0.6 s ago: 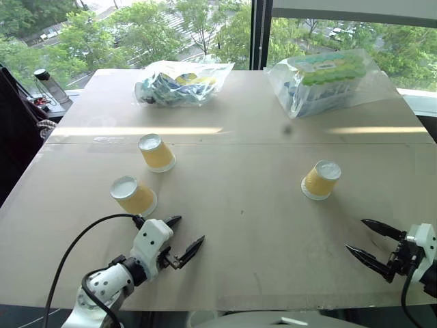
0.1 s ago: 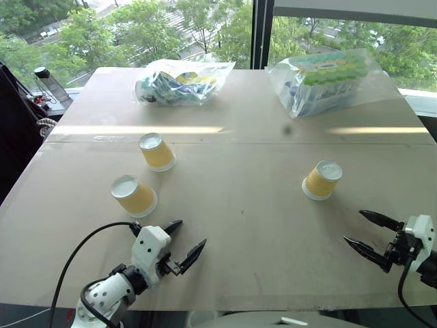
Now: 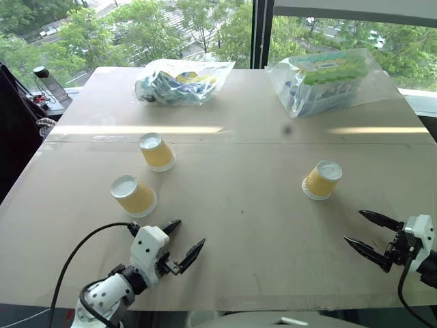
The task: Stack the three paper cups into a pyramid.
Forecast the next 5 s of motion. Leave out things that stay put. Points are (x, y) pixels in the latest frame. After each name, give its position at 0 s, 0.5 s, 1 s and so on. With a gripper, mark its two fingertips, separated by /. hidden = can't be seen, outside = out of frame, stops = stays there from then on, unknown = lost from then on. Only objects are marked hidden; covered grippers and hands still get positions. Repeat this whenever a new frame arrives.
yellow paper cup: (135, 196) (135, 196) (135, 196) (164, 180) (198, 167) (216, 164) (234, 162) (242, 161) stops
yellow paper cup: (324, 180) (324, 180) (324, 180) (324, 180) (324, 180) (324, 180) (324, 180) (323, 180) (318, 180) (298, 173) (279, 167)
left gripper: (181, 220)/(206, 238) (150, 204)/(180, 214) (118, 188)/(154, 190) (143, 171)/(176, 173) (184, 158)/(211, 166) (211, 158)/(233, 175) (238, 158)/(255, 184) (251, 163)/(265, 194) (246, 172)/(260, 202) (226, 170)/(244, 198) (205, 169)/(229, 193)
right gripper: (358, 211)/(343, 236) (331, 202)/(320, 234) (303, 192)/(296, 232) (309, 182)/(298, 219) (324, 173)/(306, 202) (331, 167)/(309, 192) (338, 162)/(312, 182) (338, 162)/(313, 177) (331, 162)/(311, 173) (309, 155)/(290, 169) (288, 148)/(268, 165)

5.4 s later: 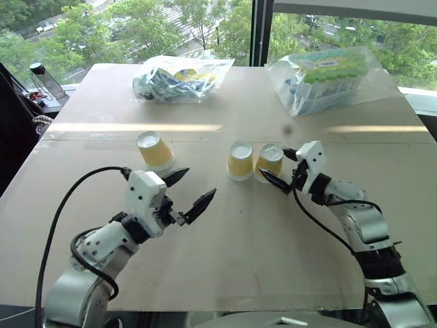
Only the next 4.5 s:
yellow paper cup: (158, 151) (158, 151) (158, 149) (158, 144) (159, 143) (177, 110) (249, 113) (255, 130) (262, 136) (262, 136)
left gripper: (189, 168)/(216, 189) (125, 154)/(162, 159) (132, 146)/(165, 150) (140, 137)/(170, 141) (146, 126)/(169, 129) (166, 85)/(187, 93) (254, 85)/(267, 102) (263, 105)/(273, 120) (270, 111)/(280, 128) (266, 69)/(283, 95)
right gripper: (281, 149)/(259, 168) (292, 168)/(278, 198) (290, 152)/(274, 187) (290, 152)/(273, 187) (290, 152)/(271, 185) (297, 149)/(277, 182) (330, 150)/(304, 178) (341, 149)/(313, 179) stops

